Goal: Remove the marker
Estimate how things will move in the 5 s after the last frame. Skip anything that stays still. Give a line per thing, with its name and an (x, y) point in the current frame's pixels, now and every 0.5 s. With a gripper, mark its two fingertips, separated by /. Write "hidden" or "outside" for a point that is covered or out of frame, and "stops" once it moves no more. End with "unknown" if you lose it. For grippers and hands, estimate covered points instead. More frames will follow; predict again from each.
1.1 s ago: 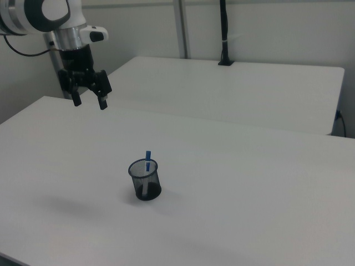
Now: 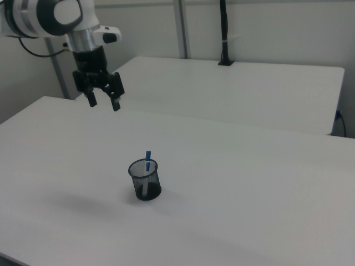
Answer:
blue and white marker: (146, 174) (146, 174) (146, 174) (146, 174) (147, 171) (148, 161) (143, 151) (121, 142) (110, 155) (104, 178) (113, 184)
gripper: (118, 110)/(96, 106) (147, 124)/(125, 121) (158, 142)/(141, 139) (156, 154)/(144, 152) (154, 158)/(146, 157) (153, 154)/(149, 153) (152, 130)/(148, 130) (130, 121)/(126, 121) (108, 141)/(104, 140) (108, 161)/(101, 160) (116, 143)/(96, 140)

